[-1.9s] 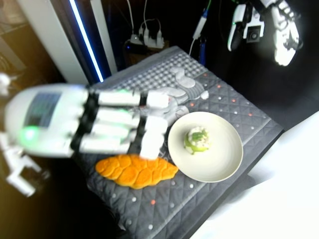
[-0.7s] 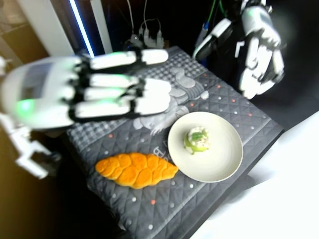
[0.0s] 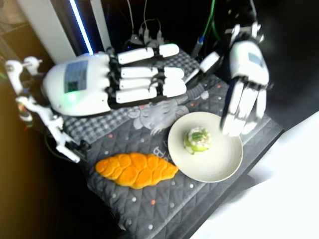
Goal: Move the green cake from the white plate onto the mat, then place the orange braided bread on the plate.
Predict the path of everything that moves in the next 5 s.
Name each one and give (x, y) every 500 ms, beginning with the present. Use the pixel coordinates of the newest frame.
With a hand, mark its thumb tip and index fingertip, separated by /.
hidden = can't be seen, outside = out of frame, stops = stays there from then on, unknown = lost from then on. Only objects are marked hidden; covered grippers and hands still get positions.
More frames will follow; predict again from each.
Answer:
green cake: (197, 140) (197, 140) (197, 140) (198, 137) (207, 120) (195, 95) hidden hidden hidden (150, 98) (150, 98)
left robot hand: (132, 65)/(177, 49) (138, 56)/(178, 41) (137, 55)/(178, 41) (136, 54)/(177, 40) (134, 52)/(176, 38) (131, 53)/(175, 39) (130, 54)/(174, 41) (132, 54)/(176, 42) (134, 55)/(178, 44) (137, 56)/(180, 46) (136, 76)/(183, 78)
right robot hand: (181, 88)/(225, 132) (178, 112)/(211, 157) (181, 119)/(206, 159) (185, 124)/(201, 152) (195, 114)/(211, 131) (187, 84)/(197, 105) (167, 78)/(172, 97) (157, 82)/(165, 99) (160, 73)/(171, 95) (163, 64)/(177, 91) (172, 58)/(196, 81)

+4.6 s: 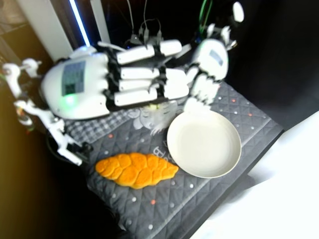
orange braided bread: (136, 170) (136, 170) (136, 170) (136, 170) (136, 170) (133, 168) (126, 164) (123, 156) (119, 160) (152, 139) (173, 130)
left robot hand: (137, 56)/(180, 46) (136, 82)/(184, 86) (135, 107)/(188, 125) (134, 126)/(189, 155) (131, 133)/(180, 163) (128, 142)/(167, 171) (132, 154)/(160, 169) (130, 146)/(158, 156) (129, 143)/(157, 150) (163, 116)/(192, 122) (191, 106)/(226, 107)
right robot hand: (163, 62)/(178, 91) (174, 57)/(201, 79) (185, 51)/(223, 67) (190, 47)/(235, 58) (189, 46)/(235, 59) (190, 47)/(237, 58) (191, 47)/(237, 58) (190, 50)/(235, 62) (187, 60)/(226, 76) (185, 63)/(215, 79) (172, 61)/(193, 76)

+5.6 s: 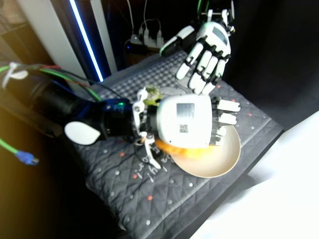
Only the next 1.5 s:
orange braided bread: (189, 141) (193, 150) stops
left robot hand: (199, 104)/(239, 108) (197, 97)/(251, 97) (186, 82)/(236, 72) (172, 62)/(225, 43)
right robot hand: (162, 54)/(179, 78) (166, 53)/(184, 73) (173, 50)/(192, 65) (175, 40)/(202, 52)

